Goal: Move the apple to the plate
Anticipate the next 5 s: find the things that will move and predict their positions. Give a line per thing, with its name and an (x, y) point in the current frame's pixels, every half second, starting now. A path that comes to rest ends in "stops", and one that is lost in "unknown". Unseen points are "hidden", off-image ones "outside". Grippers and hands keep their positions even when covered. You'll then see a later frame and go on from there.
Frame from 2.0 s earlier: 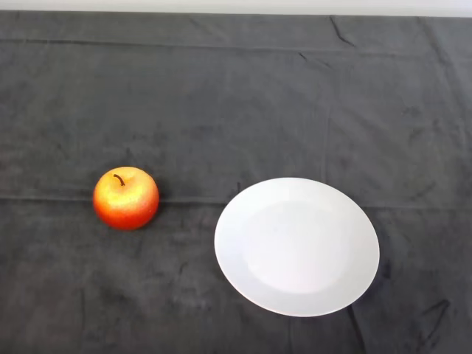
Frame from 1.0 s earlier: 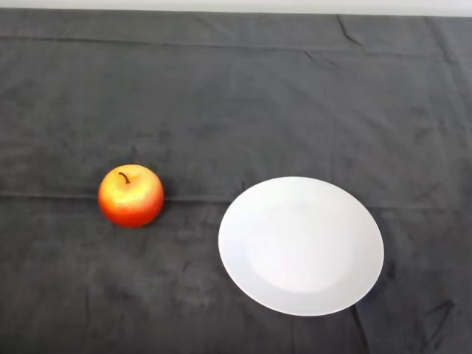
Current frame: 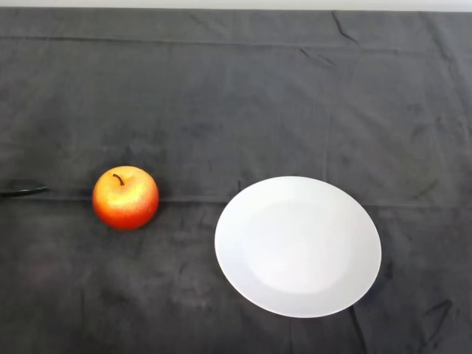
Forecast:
red and yellow apple: (125, 198) (125, 198) (125, 198) (133, 201) (139, 211) (153, 198) (187, 181) (224, 187) (262, 212) (285, 237) (282, 246)
robot's left hand: outside (72, 133) (127, 171) (140, 196) (156, 193) (181, 204) (212, 188) (250, 195) (290, 224) (314, 252) (308, 230)

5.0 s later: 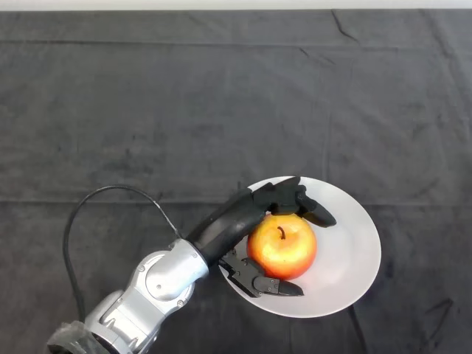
robot's left hand: (308, 230) (296, 231) (225, 160) (136, 116) (46, 103) outside outside outside outside outside outside

